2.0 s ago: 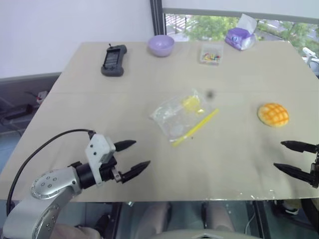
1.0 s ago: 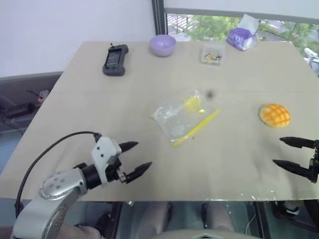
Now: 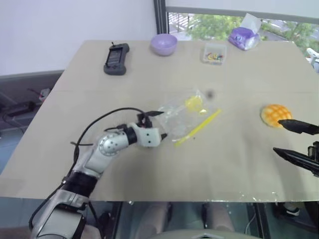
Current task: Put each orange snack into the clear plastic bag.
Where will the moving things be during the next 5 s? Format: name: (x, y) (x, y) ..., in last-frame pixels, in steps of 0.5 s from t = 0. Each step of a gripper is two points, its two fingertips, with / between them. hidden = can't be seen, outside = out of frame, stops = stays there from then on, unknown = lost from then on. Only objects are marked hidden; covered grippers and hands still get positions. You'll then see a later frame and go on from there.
clear zip bag with yellow seal: (184, 117) (185, 116) (191, 108) (195, 106) (203, 113) (203, 111) (203, 111) (200, 113) (199, 112) (198, 109) (196, 106)
left gripper: (164, 112)/(167, 134) (173, 113)/(168, 133) (177, 111)/(175, 117) (180, 107)/(179, 109) (185, 108)/(183, 110) (186, 108)/(184, 110) (186, 108)/(185, 111) (182, 112)/(183, 127) (190, 118)/(192, 132) (182, 113)/(183, 126) (185, 114)/(186, 126)
right gripper: (278, 121)/(273, 148) (279, 123)/(273, 149) (280, 121)/(273, 147) (271, 119)/(262, 143) (254, 116)/(244, 134) (240, 119)/(237, 130) (229, 122)/(231, 125) (232, 116)/(232, 119) (227, 112)/(227, 115) (227, 109)/(227, 112) (222, 109)/(222, 112)

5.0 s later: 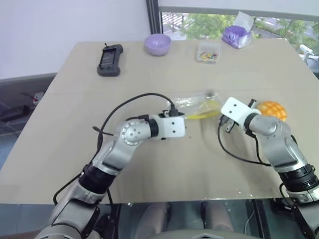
clear zip bag with yellow seal: (196, 106) (196, 106) (196, 106) (198, 106) (199, 105) (201, 105) (202, 102) (204, 98) (205, 95) stops
left gripper: (185, 114)/(186, 126) (183, 116)/(183, 122) (182, 117)/(182, 119) (183, 116)/(184, 118) (185, 114)/(186, 117) (189, 113)/(189, 116) (192, 110)/(192, 112) (189, 104)/(190, 107) (190, 102)/(191, 104) stops
right gripper: (222, 109)/(222, 112) (222, 109)/(222, 112) (223, 110)/(222, 114) (223, 109)/(220, 116) (215, 112)/(213, 115) (209, 115)/(207, 118) (209, 108)/(206, 114) (212, 92)/(203, 112) (267, 99)/(249, 112) (277, 106)/(260, 111) (273, 110)/(260, 113)

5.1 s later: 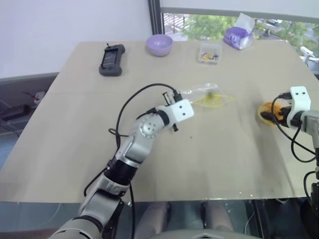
clear zip bag with yellow seal: (207, 97) (204, 96) (205, 97) (207, 98) (206, 99) (205, 98) (210, 103) (214, 108) (217, 109) (218, 107) (218, 101)
round orange bun: (273, 114) (273, 113) (246, 110) (224, 107) (220, 104) (215, 102) (216, 106) (216, 110) (217, 111) (219, 109) (219, 103)
left gripper: (190, 102)/(191, 104) (189, 102)/(190, 105) (192, 104)/(193, 106) (197, 106)/(198, 109) (201, 110)/(201, 112) (205, 110)/(205, 112) (204, 110)/(204, 112) (203, 109)/(203, 111) (203, 109)/(203, 111) (202, 110)/(202, 112) (199, 100)/(199, 102)
right gripper: (273, 111)/(260, 114) (269, 112)/(267, 114) (245, 106)/(242, 111) (224, 103)/(220, 109) (218, 100)/(215, 105) (211, 97)/(210, 100) (229, 105)/(226, 114) (246, 112)/(242, 127) (255, 107)/(250, 122) (243, 103)/(240, 111) (244, 96)/(243, 99)

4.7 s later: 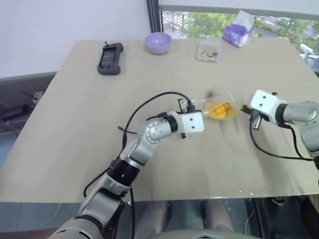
clear zip bag with yellow seal: (217, 106) (219, 98) (216, 102) (218, 105) (220, 105) (219, 106) (218, 106) (216, 106) (211, 105) (205, 103) (204, 100)
round orange bun: (219, 109) (220, 99) (219, 105) (222, 109) (221, 109) (220, 108) (220, 108) (219, 108) (216, 107) (210, 105) (207, 104)
left gripper: (202, 110)/(202, 112) (197, 93)/(198, 95) (197, 99)/(198, 101) (201, 104)/(202, 107) (203, 104)/(204, 107) (202, 106)/(203, 108) (201, 106)/(202, 109) (201, 106)/(201, 109) (193, 105)/(194, 108) (184, 103)/(185, 105) (183, 101)/(184, 103)
right gripper: (242, 106)/(240, 110) (246, 89)/(245, 92) (243, 99)/(241, 109) (224, 104)/(223, 118) (209, 98)/(207, 112) (204, 98)/(203, 110) (203, 101)/(202, 110) (202, 105)/(202, 110) (207, 107)/(206, 111) (215, 107)/(214, 111) (221, 104)/(221, 107)

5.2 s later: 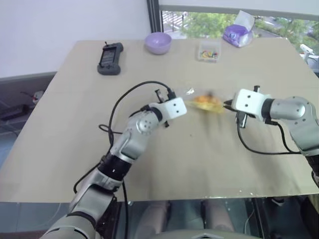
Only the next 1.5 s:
clear zip bag with yellow seal: (203, 99) (204, 57) (203, 111) (206, 115)
round orange bun: (206, 103) (203, 64) (209, 112) (210, 113)
left gripper: (182, 100)/(183, 103) (177, 33)/(178, 35) (189, 113)/(191, 119) (134, 94)/(143, 102)
right gripper: (223, 103)/(223, 106) (234, 49)/(232, 54) (228, 110)/(227, 118) (270, 113)/(263, 125)

